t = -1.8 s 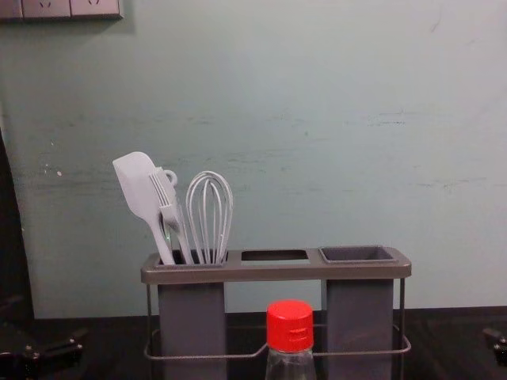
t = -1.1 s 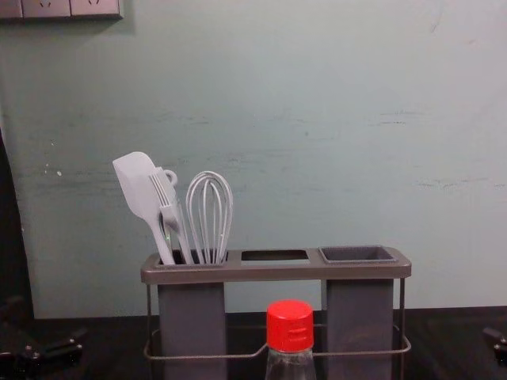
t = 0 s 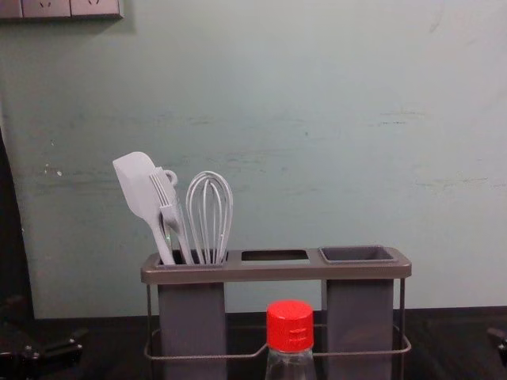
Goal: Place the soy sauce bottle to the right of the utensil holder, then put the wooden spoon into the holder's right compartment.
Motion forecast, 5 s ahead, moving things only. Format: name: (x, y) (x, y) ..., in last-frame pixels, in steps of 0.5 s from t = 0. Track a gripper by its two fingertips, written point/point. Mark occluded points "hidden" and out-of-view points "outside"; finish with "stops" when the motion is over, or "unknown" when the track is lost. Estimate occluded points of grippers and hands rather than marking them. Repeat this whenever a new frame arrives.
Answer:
soy sauce bottle with red cap: (290, 348) (290, 348) (290, 348) (290, 348) (290, 348) (290, 348) (290, 348) (291, 342) (326, 326) (427, 321) (482, 319)
right gripper: (490, 335)/(505, 309) (483, 360)/(504, 333) (394, 377)/(452, 362) (325, 371)/(400, 344) (266, 358)/(350, 318) (238, 344)/(316, 311) (254, 340)/(317, 321) (261, 323)/(317, 310) (297, 289)/(358, 278) (399, 276)/(464, 269) (467, 267)/(503, 264)

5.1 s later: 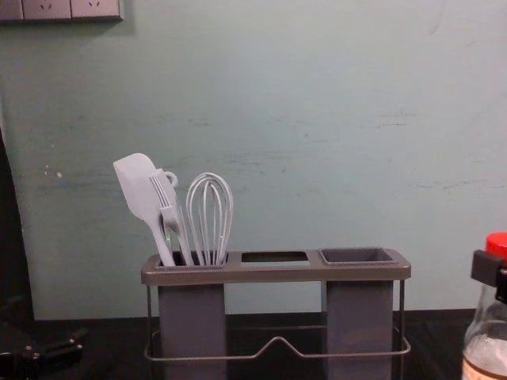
soy sauce bottle with red cap: (491, 318) (497, 323) (473, 317) (457, 318) (451, 320) stops
right gripper: (479, 266)/(505, 263) (490, 265)/(505, 261) (457, 259)/(497, 255) (440, 259)/(484, 256) (434, 262)/(478, 259) (433, 246)/(473, 234) (442, 219)/(502, 206) (424, 272)/(488, 268) (405, 324)/(474, 330) (390, 366)/(463, 378) outside

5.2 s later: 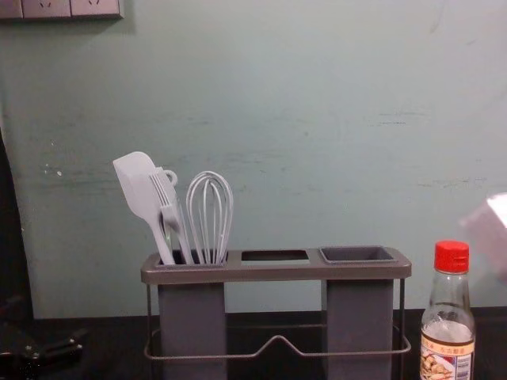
wooden spoon: hidden hidden hidden hidden hidden hidden hidden (414, 305) (456, 225) (460, 198) (465, 171)
right gripper: outside outside outside outside outside outside outside (369, 315)/(440, 290) (399, 216)/(475, 191) (403, 186)/(481, 163) (407, 157)/(487, 134)

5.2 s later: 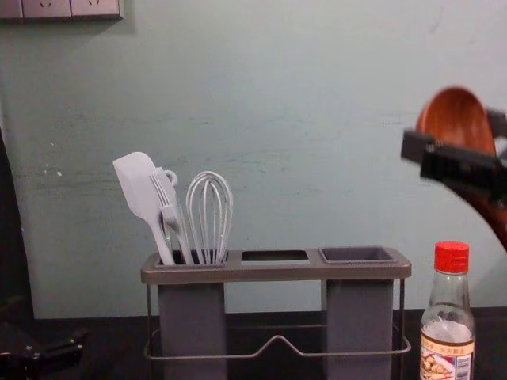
wooden spoon: (467, 160) (415, 145) (363, 131) (340, 153) (338, 199) (340, 219) (335, 244) (332, 250) stops
right gripper: (409, 146)/(490, 123) (360, 112)/(431, 96) (310, 78)/(373, 69) (289, 93)/(348, 85) (288, 140)/(346, 130) (290, 161)/(347, 151) (288, 167)/(348, 153) (289, 167)/(349, 153) (290, 123)/(352, 107) (314, 54)/(379, 35) (394, 37)/(452, 18)

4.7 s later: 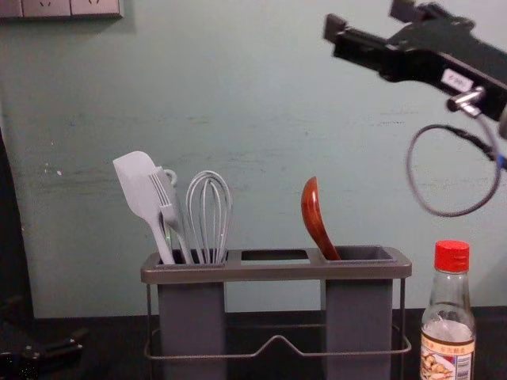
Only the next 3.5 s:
right gripper: (330, 27)/(397, 8) (436, 44)/(489, 24) (482, 147)/(505, 129) (489, 209)/(505, 191) (489, 256)/(505, 238) (489, 264)/(505, 247) stops

